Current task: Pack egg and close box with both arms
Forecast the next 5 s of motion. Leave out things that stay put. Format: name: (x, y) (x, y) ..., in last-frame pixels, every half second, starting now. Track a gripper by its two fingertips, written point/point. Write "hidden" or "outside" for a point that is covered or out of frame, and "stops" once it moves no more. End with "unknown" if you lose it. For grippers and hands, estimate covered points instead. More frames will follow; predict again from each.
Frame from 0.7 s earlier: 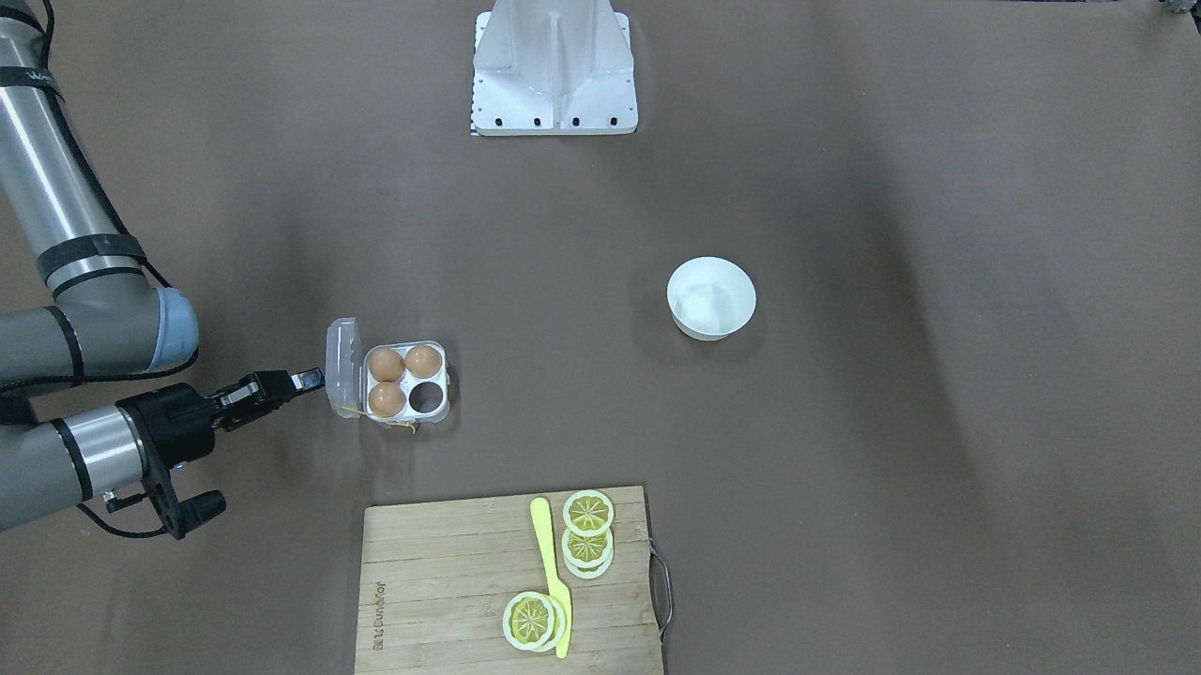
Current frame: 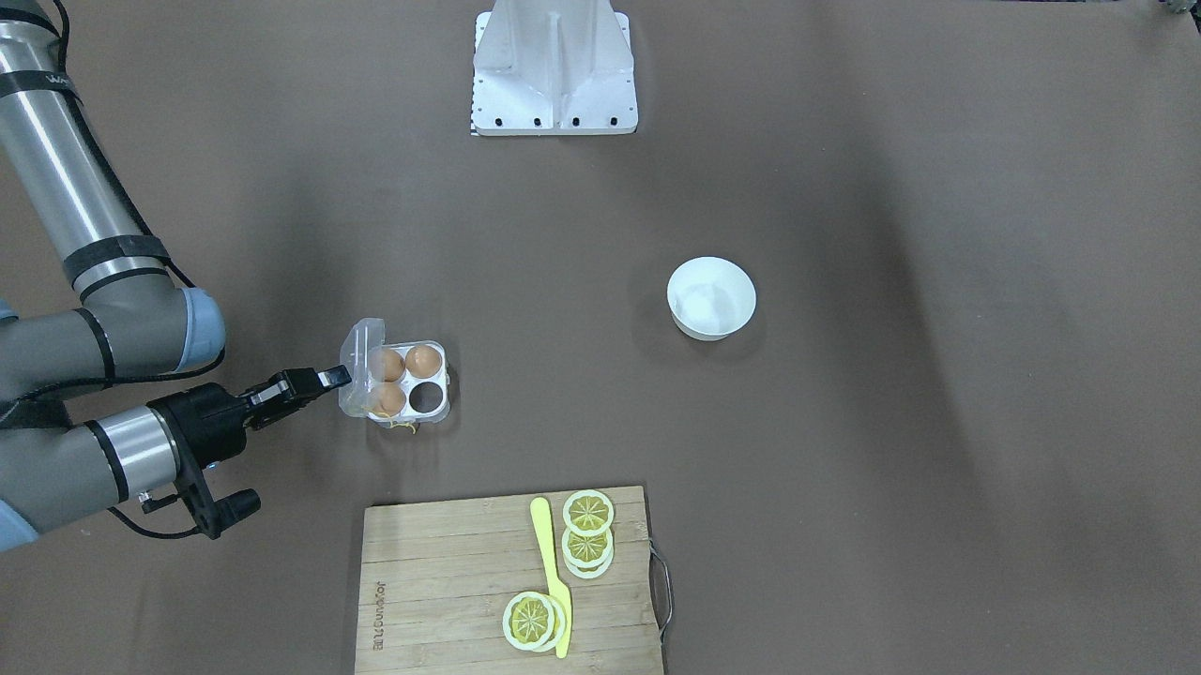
robot's right gripper: (348, 373)/(348, 373) (369, 374)/(369, 374) (356, 381)/(356, 381) (250, 404)/(250, 404) (38, 432)/(38, 432) outside outside outside outside outside outside

